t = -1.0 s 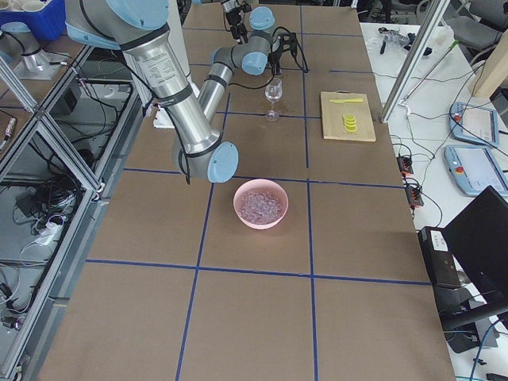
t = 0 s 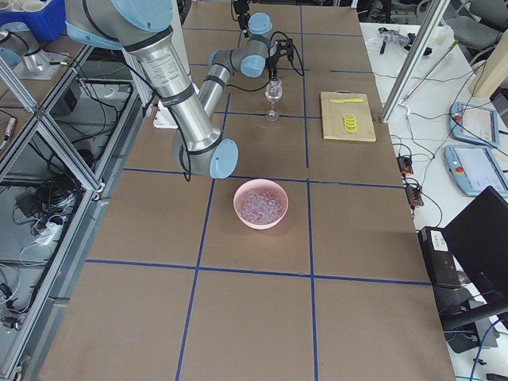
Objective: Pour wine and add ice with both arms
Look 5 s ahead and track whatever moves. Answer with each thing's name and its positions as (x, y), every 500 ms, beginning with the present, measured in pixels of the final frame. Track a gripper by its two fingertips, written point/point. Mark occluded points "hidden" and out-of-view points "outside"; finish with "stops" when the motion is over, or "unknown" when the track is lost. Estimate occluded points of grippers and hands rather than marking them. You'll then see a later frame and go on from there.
robot's left gripper: (251, 35)/(246, 38) (256, 31)/(251, 34) (273, 19)/(268, 25) outside/(293, 6) outside outside outside/(300, 1) outside/(298, 0) outside outside outside
robot's right gripper: (275, 74)/(275, 79) (275, 66)/(276, 83) (284, 73)/(285, 90) (295, 97)/(299, 113) (306, 129)/(313, 145) (309, 148)/(316, 167) (314, 172)/(320, 194) (316, 206)/(323, 231) (301, 237)/(306, 264) (293, 247)/(295, 276) (285, 252)/(285, 282)

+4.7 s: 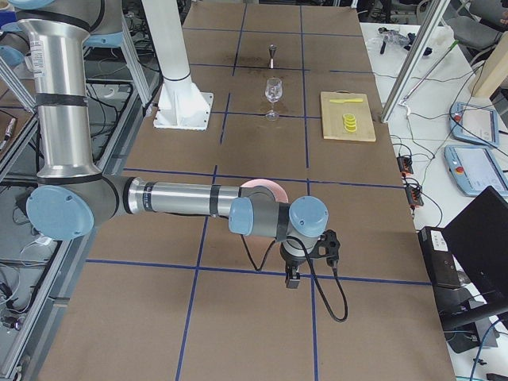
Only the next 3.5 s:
robot's right gripper: (288, 251)/(289, 280) (282, 255)/(282, 285) stops

